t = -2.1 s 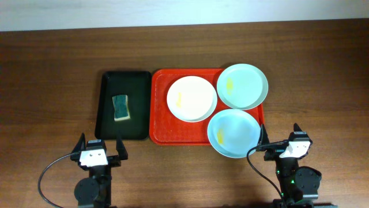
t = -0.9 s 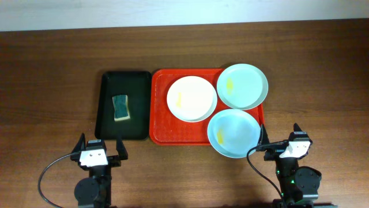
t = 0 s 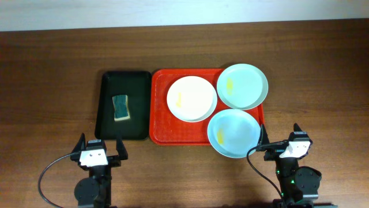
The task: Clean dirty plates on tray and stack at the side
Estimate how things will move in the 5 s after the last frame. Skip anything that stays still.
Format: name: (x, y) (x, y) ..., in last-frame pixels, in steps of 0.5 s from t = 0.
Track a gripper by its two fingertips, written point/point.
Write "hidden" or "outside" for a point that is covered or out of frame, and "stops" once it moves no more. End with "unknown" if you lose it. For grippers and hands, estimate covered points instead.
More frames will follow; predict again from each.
robot's left gripper: (85, 135)/(117, 131) (85, 135)/(117, 131) (94, 131)/(126, 132) (96, 131)/(127, 132) (98, 131)/(129, 132) (97, 127)/(130, 132) (99, 104)/(130, 108) (113, 106)/(138, 107) (126, 102)/(127, 102) (113, 100)/(124, 99) (111, 100)/(122, 98)

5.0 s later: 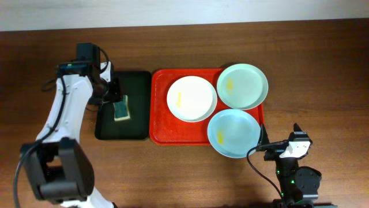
robot's left gripper: (111, 100)/(122, 98) (114, 100)/(122, 99) (116, 106)/(123, 104) stops

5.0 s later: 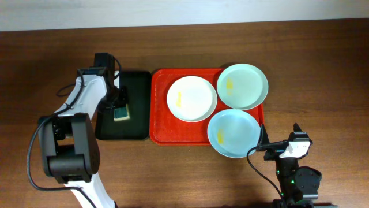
green and yellow sponge: (121, 107) (121, 112) (116, 95) (118, 93) (121, 98) stops
robot's left gripper: (117, 106)/(123, 105) (121, 109)/(121, 109) (111, 80)/(111, 80) (117, 88)/(117, 88) (120, 95)/(120, 95) stops
robot's right gripper: (263, 125)/(293, 124) (263, 125)/(293, 124) (263, 125)/(293, 124) (263, 125)/(293, 124) (263, 125)/(293, 124) (263, 125)/(293, 124) (263, 125)/(293, 124) (263, 125)/(293, 124) (263, 125)/(293, 124) (263, 125)/(293, 124) (269, 123)/(302, 118)

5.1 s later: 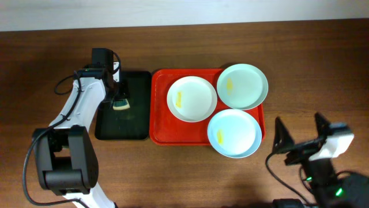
white plate: (192, 99) (192, 99) (192, 99) (192, 99) (192, 99) (192, 99) (192, 99) (188, 103) stops
robot's right gripper: (277, 117)/(313, 113) (253, 83)/(263, 84) (214, 101)/(224, 101) (216, 94)/(219, 93) (215, 94)/(221, 94) (211, 99)/(215, 99) (216, 102)/(219, 102) (205, 106)/(214, 106) (207, 101)/(211, 101) stops

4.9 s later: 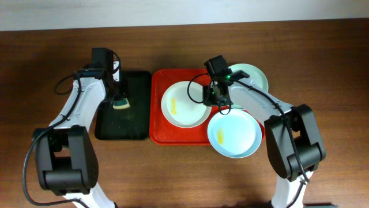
green and yellow sponge: (121, 99) (121, 99) (121, 99) (121, 99) (121, 99) (121, 99) (121, 99) (121, 99) (123, 99) (128, 102) (145, 99)
robot's left gripper: (120, 94)/(120, 94) (120, 94)/(120, 94) (120, 94)/(120, 94) (120, 94)/(120, 94) (120, 94)/(120, 94) (120, 94)/(120, 94) (120, 94)/(120, 94) (120, 94)/(120, 94) (123, 94)/(123, 94) (132, 97)/(132, 97) (143, 87)/(143, 87)
robot's right gripper: (210, 100)/(213, 100) (210, 101)/(213, 101) (210, 101)/(213, 101) (209, 102)/(212, 102) (210, 100)/(212, 100) (210, 101)/(211, 100) (209, 104)/(209, 104) (204, 108)/(209, 109) stops

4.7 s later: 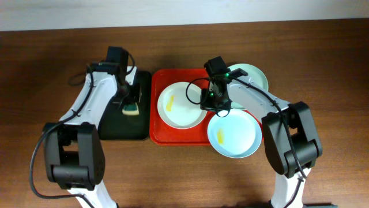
green and yellow sponge: (131, 105) (153, 95) (164, 101) (167, 102) (176, 103) (183, 107) (178, 106) (173, 104) (174, 103) (174, 104) (170, 109)
robot's left gripper: (133, 100)/(133, 100) (155, 90)/(155, 90) (165, 96)/(165, 96) (170, 97)/(170, 97) (180, 99)/(180, 99) (186, 102)/(186, 102) (174, 95)/(174, 95) (172, 100)/(172, 100) (187, 103)/(187, 103) (174, 99)/(174, 99) (172, 105)/(172, 105)

